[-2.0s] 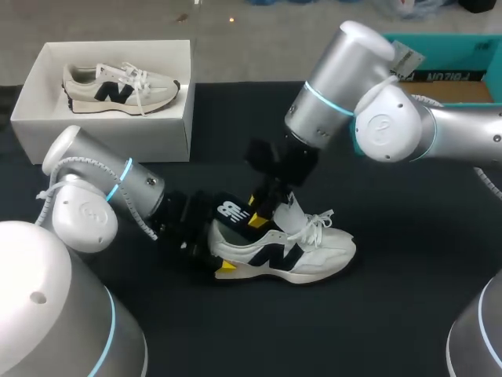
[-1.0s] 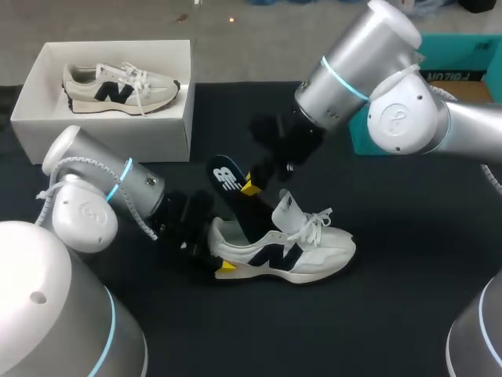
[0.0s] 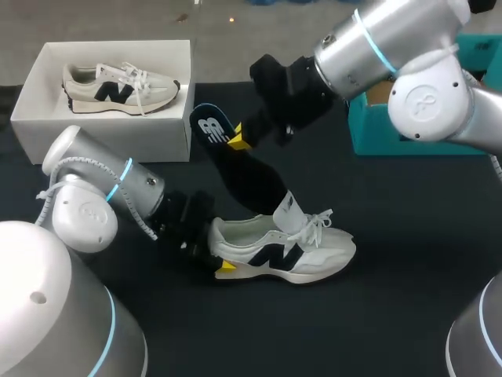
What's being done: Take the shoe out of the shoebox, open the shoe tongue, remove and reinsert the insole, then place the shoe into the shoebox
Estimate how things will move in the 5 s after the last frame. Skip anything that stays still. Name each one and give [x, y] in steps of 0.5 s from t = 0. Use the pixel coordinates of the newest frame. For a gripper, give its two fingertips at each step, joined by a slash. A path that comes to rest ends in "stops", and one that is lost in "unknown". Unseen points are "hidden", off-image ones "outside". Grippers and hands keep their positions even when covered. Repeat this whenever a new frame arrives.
black and blue insole: [242, 167] [245, 167] [244, 159] [246, 136] [255, 142] [274, 154] [320, 161] [349, 174] [349, 186] [349, 193] [349, 193]
robot's right gripper: [231, 145]/[231, 144] [236, 148]/[236, 147] [236, 147]/[236, 146] [238, 107]/[239, 107] [253, 110]/[254, 109] [268, 128]/[268, 128] [322, 130]/[322, 130] [359, 148]/[360, 147] [354, 164]/[354, 163] stops

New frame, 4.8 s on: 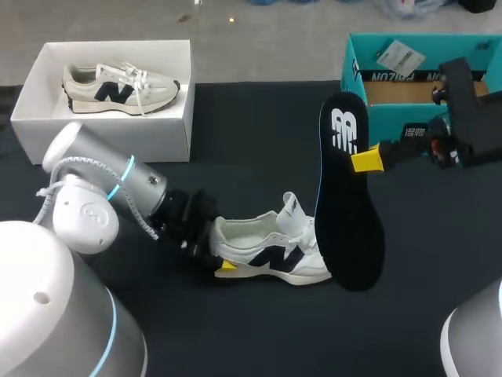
robot's left gripper: [239, 239]/[234, 269] [235, 239]/[231, 271] [227, 236]/[225, 268] [219, 236]/[220, 268] [217, 234]/[220, 267] [209, 237]/[211, 272] [208, 237]/[210, 272] [208, 234]/[210, 270] [218, 209]/[218, 245] [243, 199]/[242, 234] [259, 201]/[262, 235]

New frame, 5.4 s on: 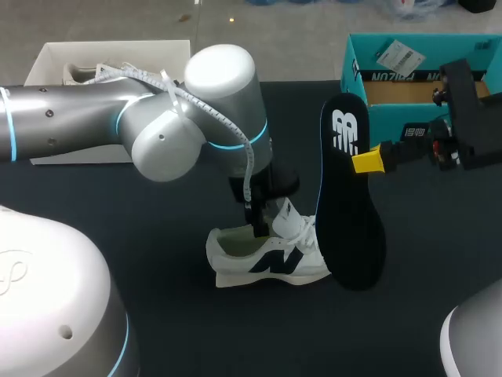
white sneaker: [281, 251] [281, 251] [281, 251] [277, 251] [270, 251] [265, 249] [262, 246] [259, 243] [262, 244] [265, 245] [266, 245]
robot's left gripper: [262, 209]/[264, 237] [269, 227]/[269, 231] [270, 231]/[270, 233] [266, 231]/[265, 232] [263, 227]/[262, 228] [266, 227]/[264, 227] [267, 221]/[265, 221] [267, 224]/[265, 224] [272, 225]/[270, 224] [290, 232]/[278, 228] [306, 219]/[267, 207]

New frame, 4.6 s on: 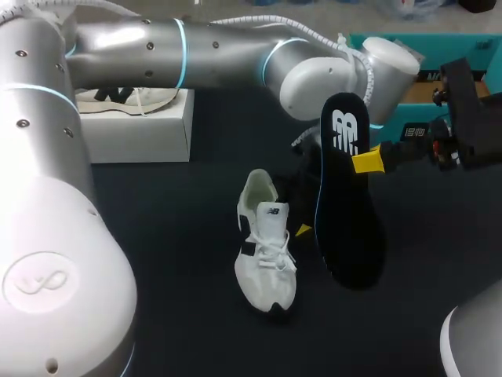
black and blue insole: [350, 193] [350, 193] [350, 193] [351, 189] [353, 166] [348, 134] [349, 103] [347, 98] [335, 92] [323, 87] [312, 82]
robot's left gripper: [294, 232]/[277, 225] [306, 212]/[266, 201] [304, 180]/[261, 171] [291, 171]/[253, 157] [306, 137]/[266, 136] [294, 107]/[258, 121] [280, 98]/[256, 117] [268, 73]/[256, 104] [278, 65]/[275, 98] [302, 64]/[301, 95] [300, 71]/[302, 99]
robot's right gripper: [355, 165]/[355, 165] [355, 165]/[355, 165] [355, 165]/[355, 165] [355, 165]/[355, 165] [366, 139]/[366, 139] [358, 98]/[359, 98] [361, 67]/[361, 68] [365, 65]/[365, 65] [344, 42]/[344, 43] [323, 37]/[323, 38] [320, 49]/[320, 50]

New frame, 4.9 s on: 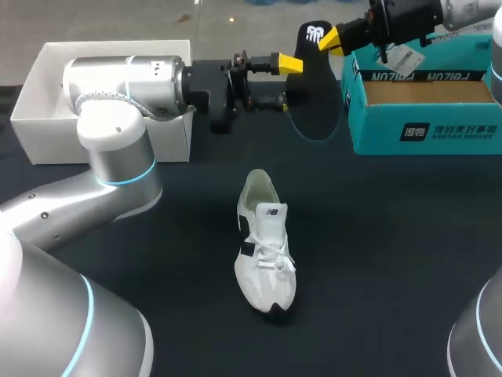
black and blue insole: [314, 82] [307, 79] [300, 76] [290, 68] [284, 63] [281, 63] [275, 61] [270, 60] [269, 67] [268, 77] [268, 86]
robot's left gripper: [301, 69]/[303, 98] [302, 85]/[303, 95] [297, 87]/[297, 89] [285, 75]/[285, 77] [281, 67]/[281, 70] [279, 65]/[279, 69] [271, 58]/[272, 61] [264, 51]/[264, 54] [259, 49]/[259, 51] [266, 65]/[265, 66] [266, 64]/[265, 63]
robot's right gripper: [319, 49]/[320, 50] [313, 48]/[313, 49] [316, 26]/[321, 43] [354, 34]/[359, 65] [361, 56]/[366, 85] stops

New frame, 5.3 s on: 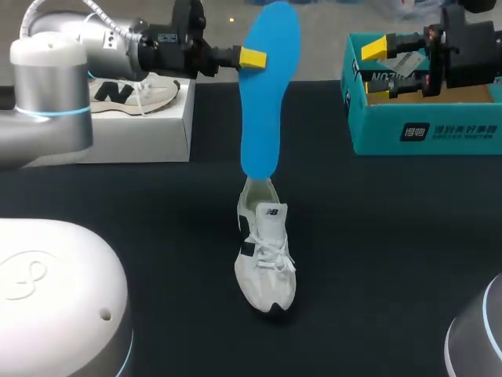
black and blue insole: [267, 87] [263, 90] [264, 98] [268, 100] [274, 82] [279, 79] [284, 79] [284, 83] [281, 87] [281, 93] [281, 93]
robot's left gripper: [266, 63]/[265, 61] [262, 63]/[261, 60] [262, 73]/[261, 70] [265, 75]/[265, 72] [269, 59]/[269, 56] [272, 57]/[272, 54] [282, 56]/[282, 53] [281, 60]/[281, 57] [276, 65]/[276, 63] [276, 69]/[275, 66] [277, 70]/[276, 67]
robot's right gripper: [362, 57]/[366, 87] [362, 57]/[366, 87] [362, 57]/[366, 87] [362, 47]/[371, 70] [358, 36]/[383, 50] [338, 30]/[372, 45] [280, 33]/[331, 44] [258, 58]/[311, 54] [253, 61]/[304, 51] stops

